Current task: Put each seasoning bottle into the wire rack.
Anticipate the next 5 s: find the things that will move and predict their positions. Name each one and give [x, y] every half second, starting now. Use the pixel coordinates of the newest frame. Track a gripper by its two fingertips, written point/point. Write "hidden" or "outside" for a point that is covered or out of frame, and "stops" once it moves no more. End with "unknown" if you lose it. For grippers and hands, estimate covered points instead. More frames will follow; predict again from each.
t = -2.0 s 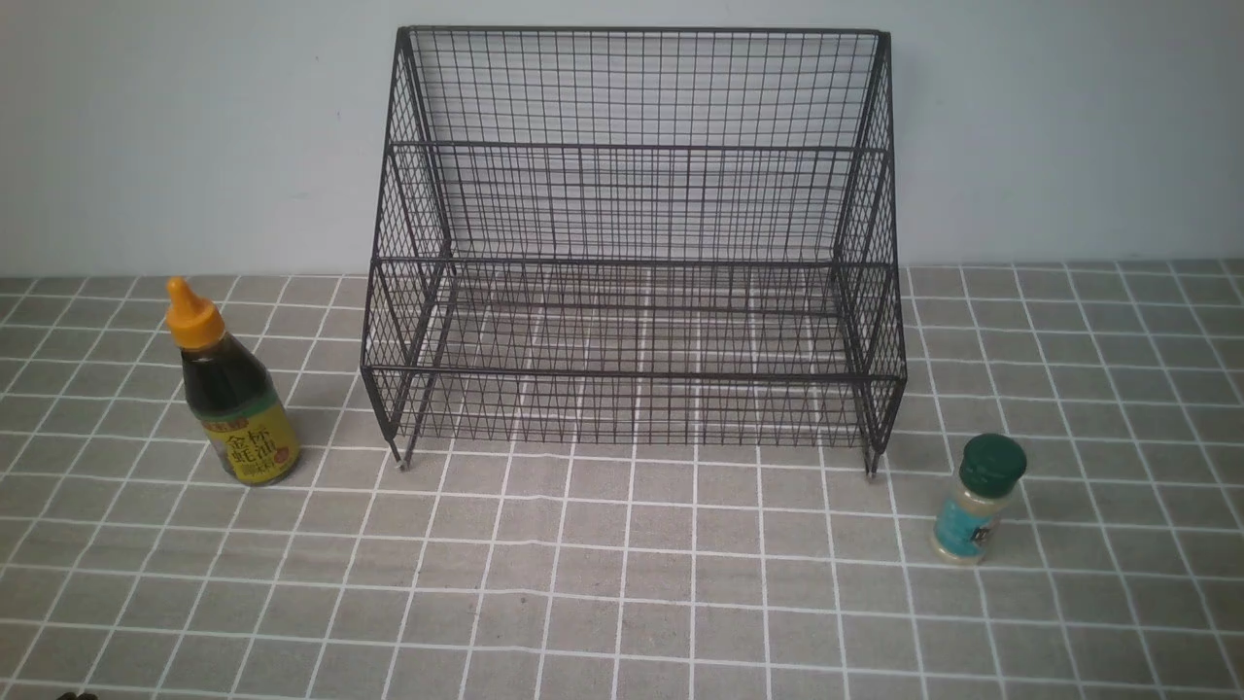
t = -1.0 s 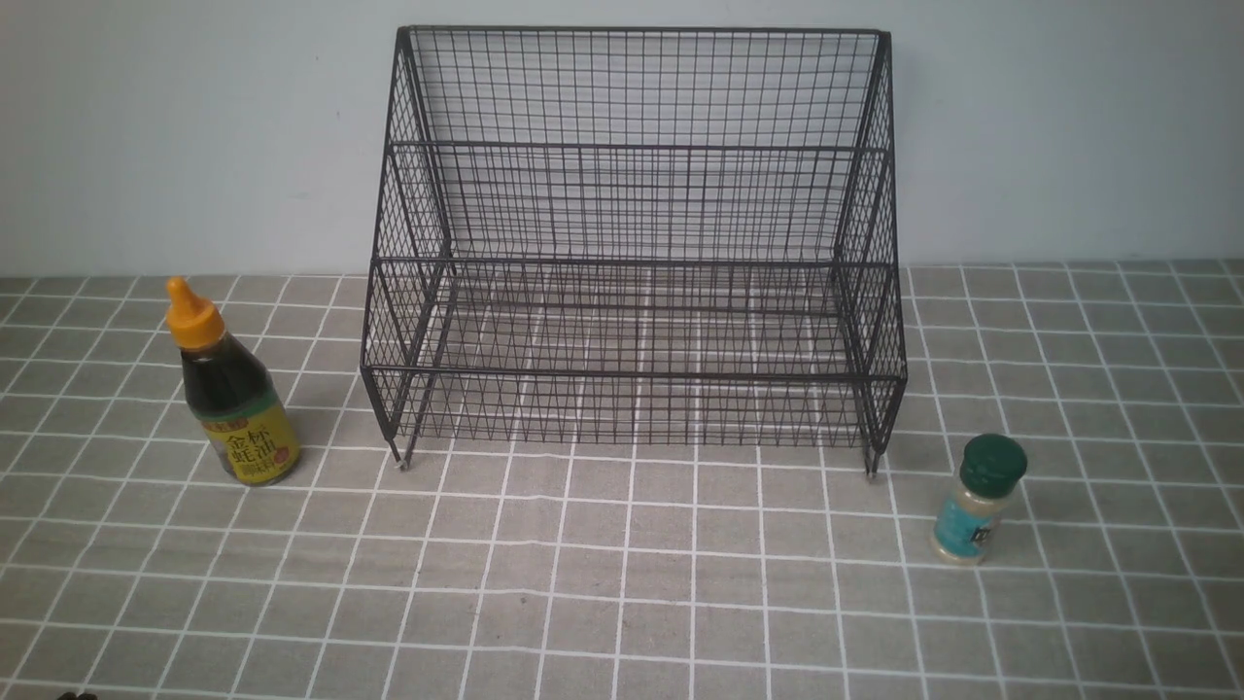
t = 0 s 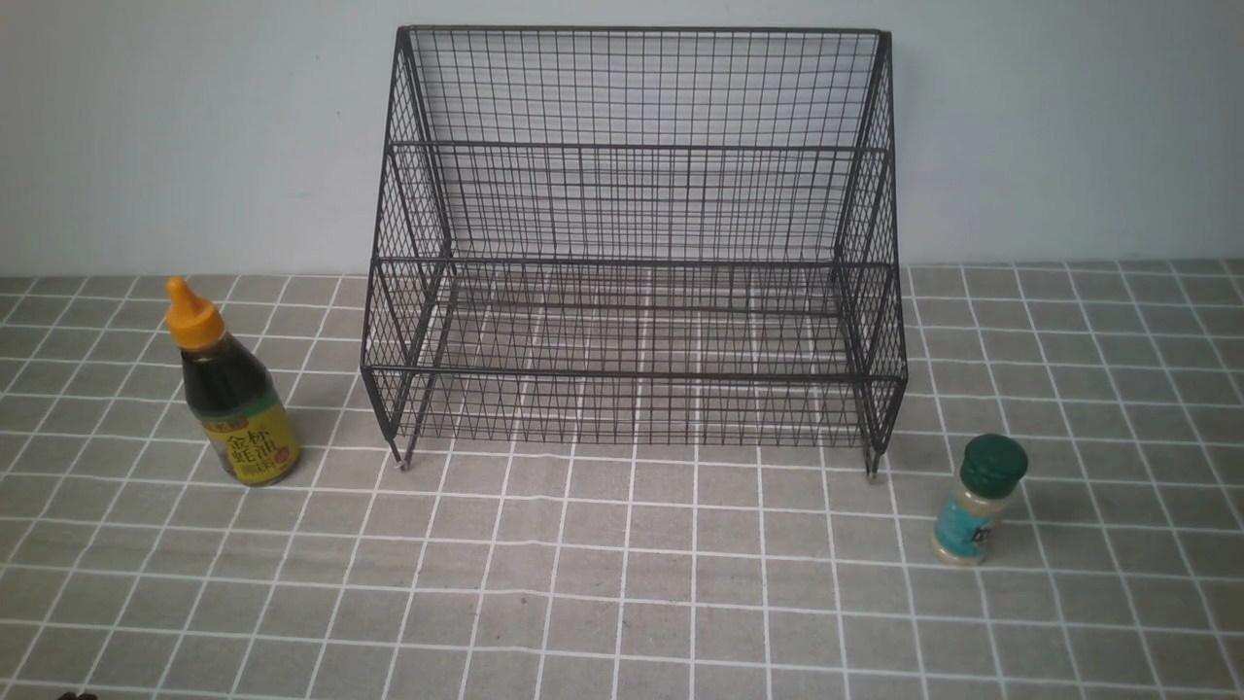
green-capped seasoning shaker: [978, 498] [978, 498] [978, 498] [983, 493] [954, 412] [862, 314] [809, 323] [801, 354] stops
robot's right gripper: outside outside [1020, 456]/[1070, 449] [948, 491]/[1023, 473] [980, 391]/[1035, 376] [830, 251]/[881, 229] [786, 323]/[832, 302] [769, 352]/[835, 322] [933, 34]/[976, 22] outside outside

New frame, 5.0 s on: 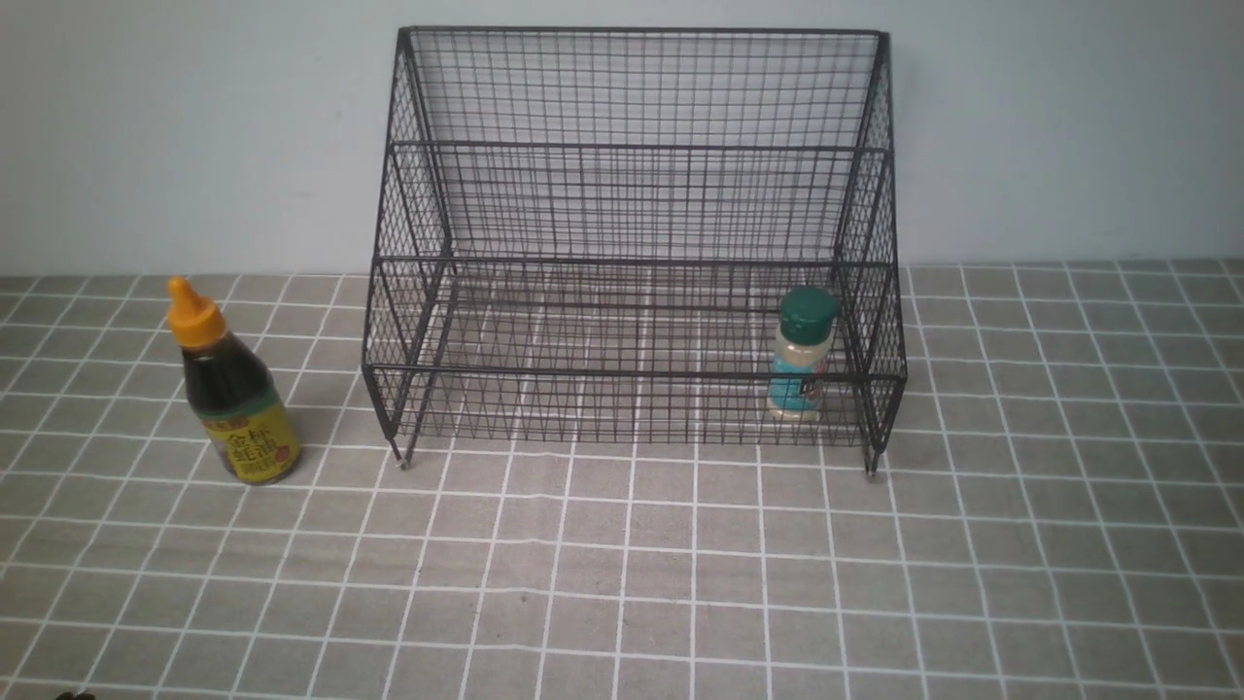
dark sauce bottle with orange cap: [233, 393] [233, 393] [233, 393] [233, 393] [233, 393] [233, 393] [233, 393] [233, 393] [233, 387] [232, 379] [224, 264]
robot's left gripper: outside outside outside outside outside [23, 602]/[23, 602] outside [102, 247]/[170, 238] [133, 261]/[224, 249] [185, 322]/[228, 316] [173, 170]/[222, 165]

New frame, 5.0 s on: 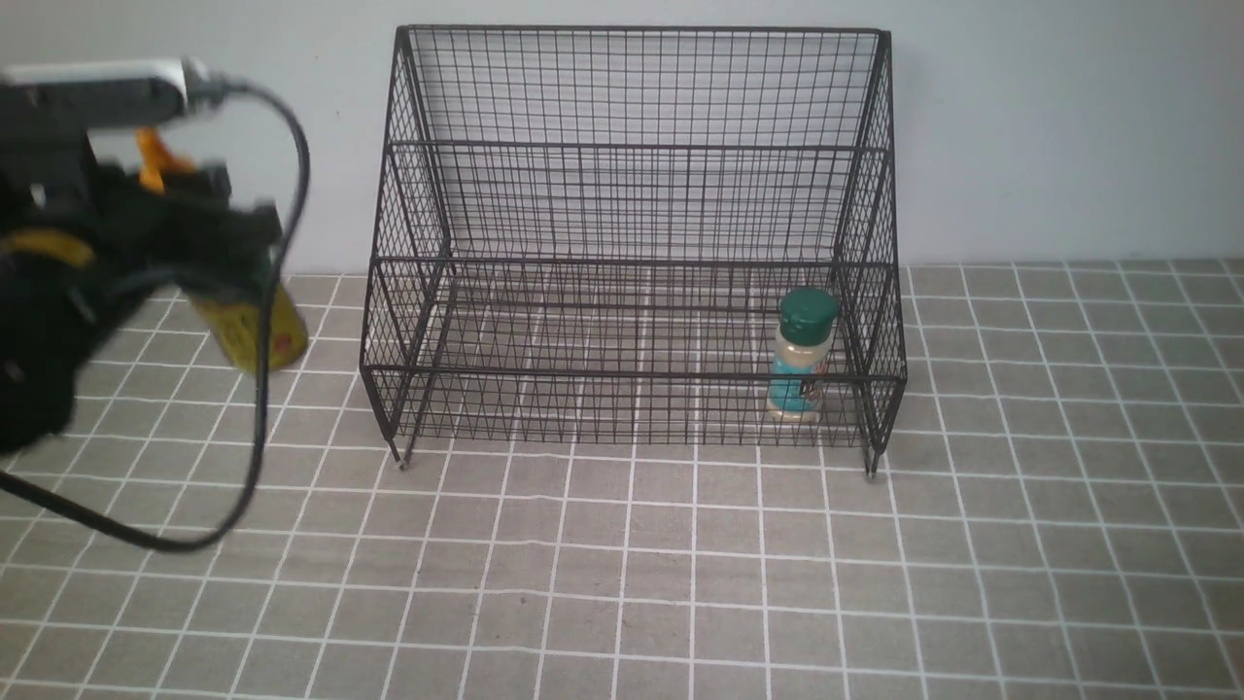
dark sauce bottle with orange cap: [224, 264] [360, 192] [470, 260] [488, 306] [496, 325] stops
robot's left gripper: [173, 170]/[222, 165] [386, 88]/[435, 95] [459, 171]/[503, 179] [475, 242]/[521, 252] [437, 171]/[500, 187] [334, 214]/[334, 214] [210, 245]/[210, 245] [47, 364]/[47, 364] outside outside outside

